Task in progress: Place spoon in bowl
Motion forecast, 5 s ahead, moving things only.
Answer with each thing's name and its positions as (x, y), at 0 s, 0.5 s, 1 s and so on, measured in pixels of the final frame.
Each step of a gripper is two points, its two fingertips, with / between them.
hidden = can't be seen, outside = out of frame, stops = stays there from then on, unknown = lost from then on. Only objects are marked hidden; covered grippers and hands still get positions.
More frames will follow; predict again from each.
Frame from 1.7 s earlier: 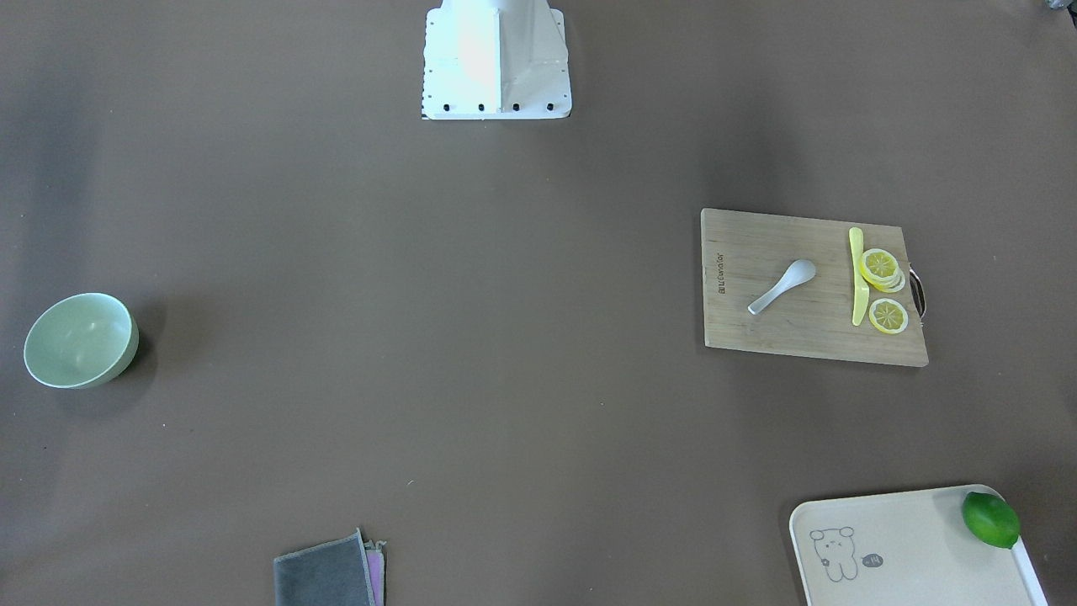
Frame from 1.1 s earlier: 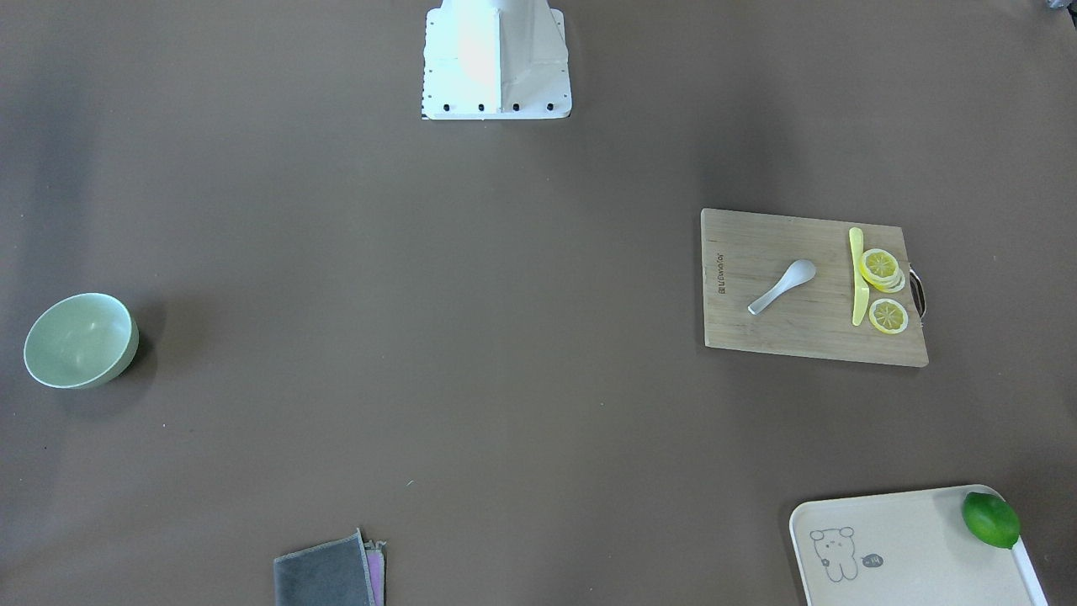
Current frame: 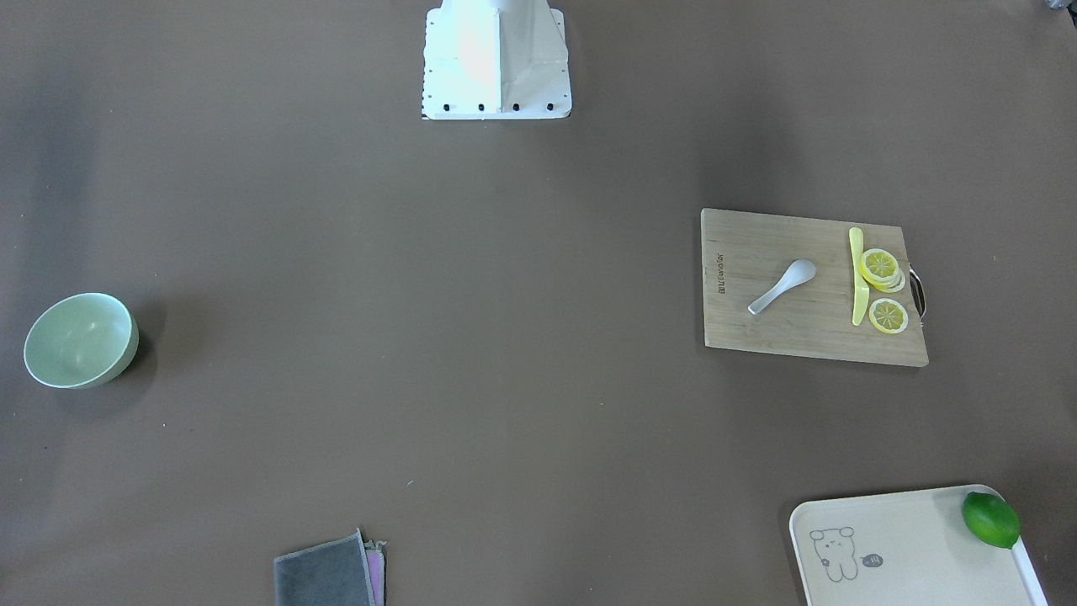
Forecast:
light green bowl: (81, 340) (81, 340) (81, 340) (81, 340) (81, 340) (83, 339) (86, 338) (89, 337) (175, 343) (279, 351) (421, 330)
robot's left gripper: outside outside outside outside/(1013, 234) (1045, 285)/(975, 263) (1039, 294)/(971, 271) (1038, 295)/(970, 272) (1037, 294)/(969, 271) stops
robot's right gripper: outside outside outside outside outside (43, 330)/outside (65, 331)/(5, 340) (66, 335)/(46, 338) (76, 344)/(73, 344) (226, 357)/(223, 357) (385, 336)/(382, 336)

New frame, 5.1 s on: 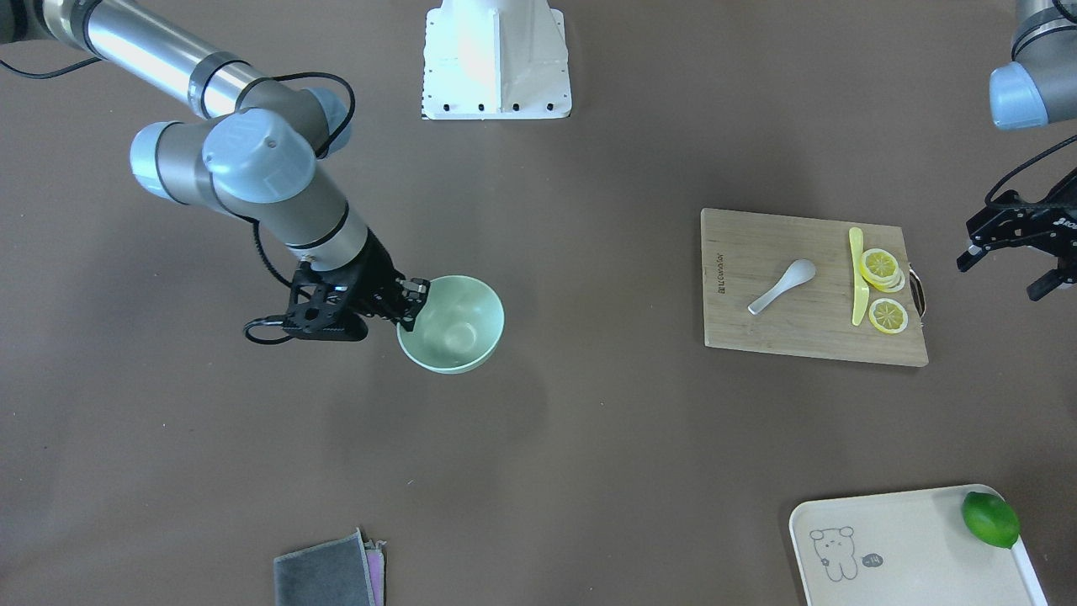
light green bowl: (451, 325) (495, 303) (512, 296) stops
white spoon: (784, 284) (784, 284) (784, 284) (784, 284) (784, 284) (784, 284) (784, 284) (784, 286) (754, 280) (718, 272) (682, 264)
robot's left gripper: (1029, 295)/(963, 268) (1027, 297)/(962, 271) (1025, 296)/(960, 270) (947, 289)/(888, 255) (854, 296)/(802, 260) (824, 292)/(778, 257) (823, 290)/(781, 259) (811, 285)/(788, 268) (801, 281)/(783, 267) (794, 262)/(777, 246) (701, 260)/(683, 242)
robot's right gripper: (411, 327)/(408, 327) (471, 297)/(468, 297) (484, 290)/(454, 289) (445, 281)/(382, 279) (315, 293)/(247, 303) (227, 303)/(157, 317) (207, 302)/(136, 314) (206, 302)/(135, 314) (201, 303)/(130, 314) (197, 301)/(126, 311) (183, 302)/(111, 312)

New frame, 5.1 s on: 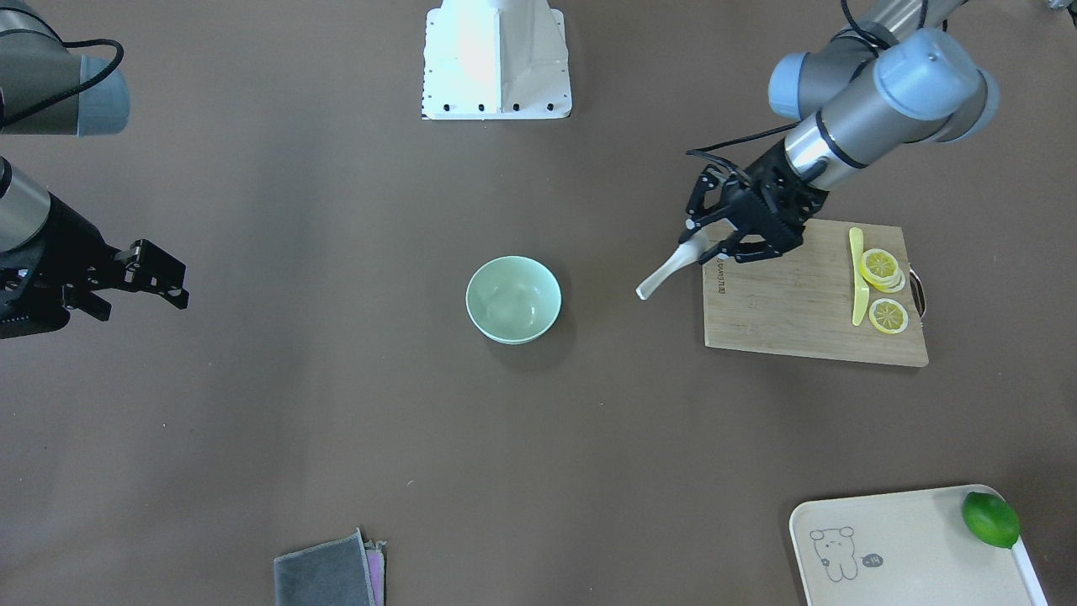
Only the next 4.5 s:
white spoon: (675, 263) (605, 282) (535, 302) (498, 311) stops
robot's left gripper: (661, 257)/(643, 239) (521, 276)/(502, 261) (535, 291)/(516, 276) (556, 293)/(511, 260) (722, 315)/(664, 279) (1046, 309)/(971, 277) outside outside outside outside
robot's right gripper: (171, 304)/(99, 314) (50, 312)/outside outside outside outside outside outside outside stops

